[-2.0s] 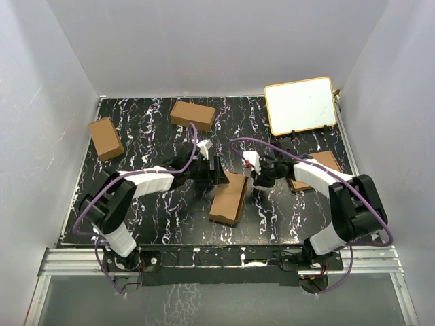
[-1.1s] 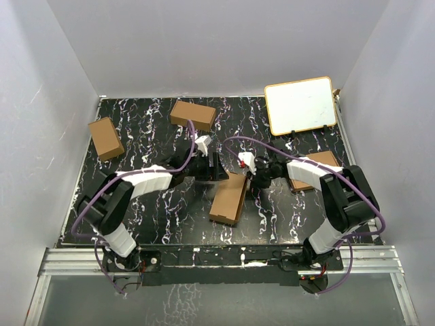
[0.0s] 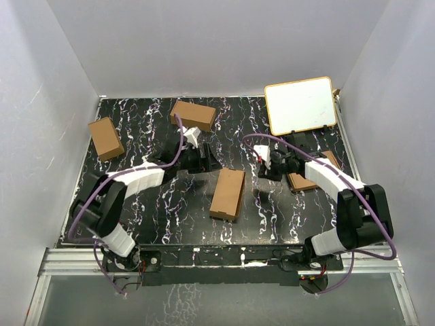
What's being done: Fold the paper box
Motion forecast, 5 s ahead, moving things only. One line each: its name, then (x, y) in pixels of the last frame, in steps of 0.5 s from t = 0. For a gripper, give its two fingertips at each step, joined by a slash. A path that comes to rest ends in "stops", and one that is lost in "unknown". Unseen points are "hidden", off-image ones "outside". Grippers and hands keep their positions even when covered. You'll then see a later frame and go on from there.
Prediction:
brown cardboard box: (228, 194) (220, 194) (213, 193) (214, 192) (216, 190) stops
robot's left gripper: (208, 168)/(222, 167) (199, 194)/(211, 192) (193, 197)/(204, 193) (206, 207)/(211, 204) (207, 203)/(217, 198) (195, 183)/(207, 176) (204, 183)/(213, 178) (196, 177)/(209, 173) (204, 175)/(212, 171) (191, 172)/(204, 168) (185, 182)/(198, 178)
robot's right gripper: (257, 177)/(257, 175) (234, 195)/(234, 194) (240, 194)/(239, 191) (231, 209)/(230, 207) (237, 201)/(237, 199) (234, 178)/(233, 175) (228, 178)/(227, 175) (236, 170)/(235, 166) (225, 166)/(224, 163) (243, 170)/(245, 158) (236, 176)/(244, 164)

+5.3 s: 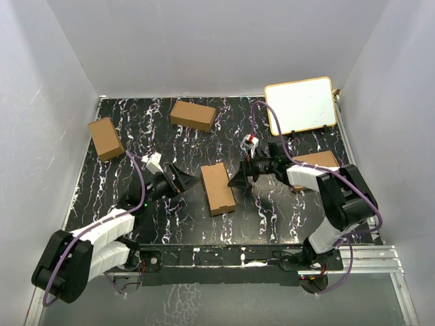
brown cardboard box: (218, 189) (219, 187) (220, 186) (222, 185) (223, 184) (222, 181) (202, 172) (169, 177) (179, 176) (185, 176) (186, 176)
robot's left gripper: (187, 185)/(199, 178) (189, 187)/(200, 179) (192, 191)/(202, 181) (204, 194)/(214, 185) (210, 193)/(220, 184) (213, 184)/(219, 180) (194, 167)/(205, 166) (160, 169)/(172, 172) (167, 176)/(186, 185) (181, 168)/(205, 174) (165, 154)/(184, 149)
robot's right gripper: (228, 184)/(235, 175) (227, 187)/(233, 184) (230, 184)/(234, 183) (234, 183)/(236, 183) (234, 183)/(236, 183) (235, 181)/(240, 180) (253, 158)/(263, 153) (259, 152)/(271, 148) (259, 154)/(270, 150) (259, 156)/(270, 152) (278, 142)/(293, 133)

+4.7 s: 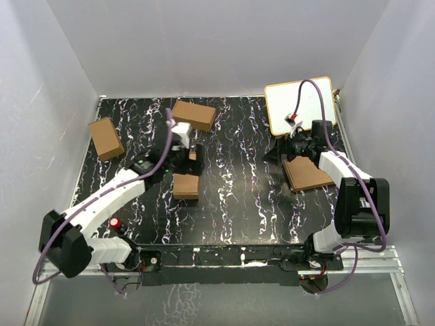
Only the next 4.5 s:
robot's left gripper: (181, 162)/(204, 166) (161, 138)/(178, 133) (152, 112)/(171, 109) (152, 120)/(171, 116) (151, 124)/(170, 120) (150, 126)/(170, 122) (152, 131)/(171, 126) stops
robot's right gripper: (262, 157)/(274, 150) (289, 119)/(309, 111) (303, 86)/(328, 79) (304, 88)/(329, 84) (305, 88)/(330, 84) (310, 89)/(336, 87) (313, 89)/(339, 87) stops

